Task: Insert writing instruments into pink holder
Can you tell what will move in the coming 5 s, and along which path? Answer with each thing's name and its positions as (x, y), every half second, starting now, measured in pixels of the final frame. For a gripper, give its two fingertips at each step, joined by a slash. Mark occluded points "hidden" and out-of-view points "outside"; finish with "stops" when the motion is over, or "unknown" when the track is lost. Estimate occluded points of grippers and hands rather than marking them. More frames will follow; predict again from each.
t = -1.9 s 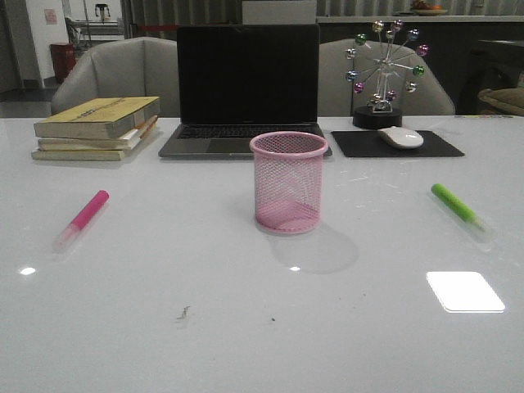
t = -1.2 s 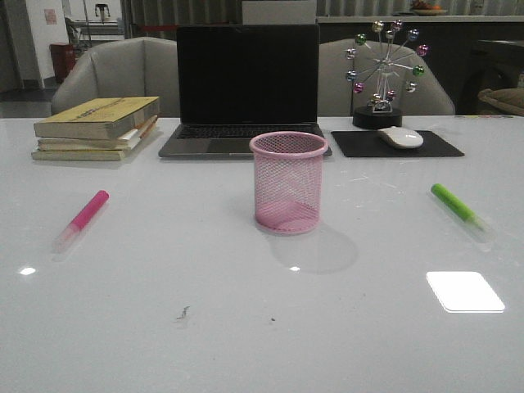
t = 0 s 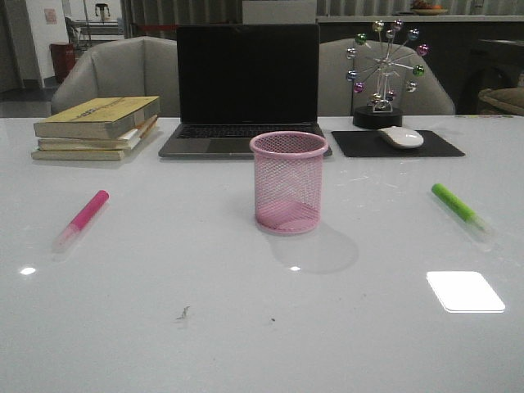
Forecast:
robot's right gripper: outside outside outside outside outside (500, 77)/outside (454, 145)/(495, 144) (441, 176)/(478, 175) (437, 191)/(474, 190) (440, 200)/(467, 199) (441, 201)/(461, 200)

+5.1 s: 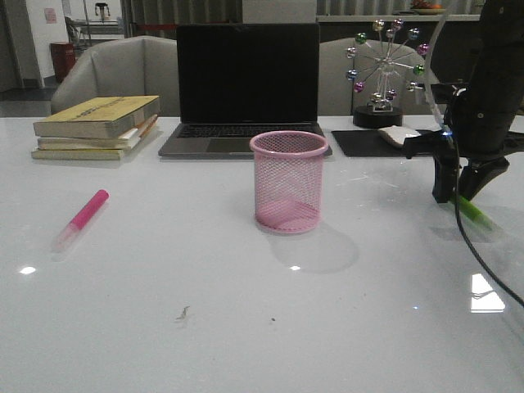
green highlighter pen: (472, 213) (444, 126) (345, 20) (293, 89) (282, 120) (288, 159) (289, 170) stops
robot's right gripper: (441, 201)/(461, 200) (413, 101)/(433, 100) outside (268, 47)/(289, 46) (261, 83)/(281, 81) (280, 48)/(306, 47) outside outside outside outside outside

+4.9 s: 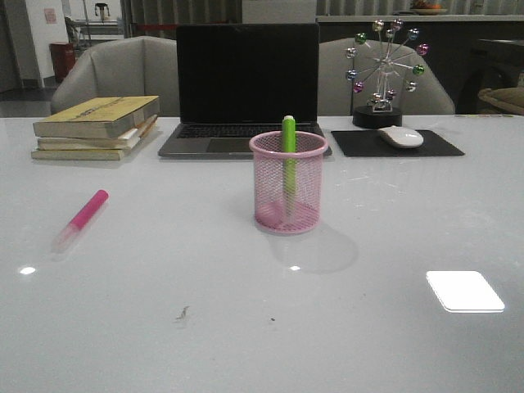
pink highlighter pen: (81, 220) (81, 220) (81, 220) (81, 220) (81, 220) (77, 220) (84, 199) (183, 88) (277, 11) (297, 78) (292, 90)
robot's left gripper: outside outside (45, 129)/(86, 125) (76, 171)/(112, 168) (84, 203)/(118, 201) (92, 210)/(107, 209) (108, 194)/(122, 193) (203, 3)/(215, 0) outside (316, 33)/(330, 30) (304, 39)/(318, 37)

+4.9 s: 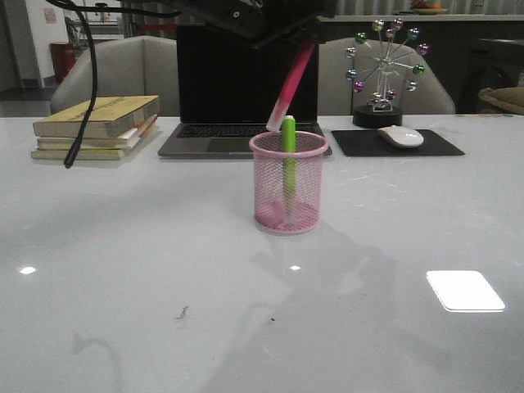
pink highlighter pen: (292, 83) (288, 137) (285, 170) stops
robot's left gripper: (309, 37)/(323, 35) (302, 81)/(334, 83) (302, 60)/(336, 62) outside outside outside outside outside stops

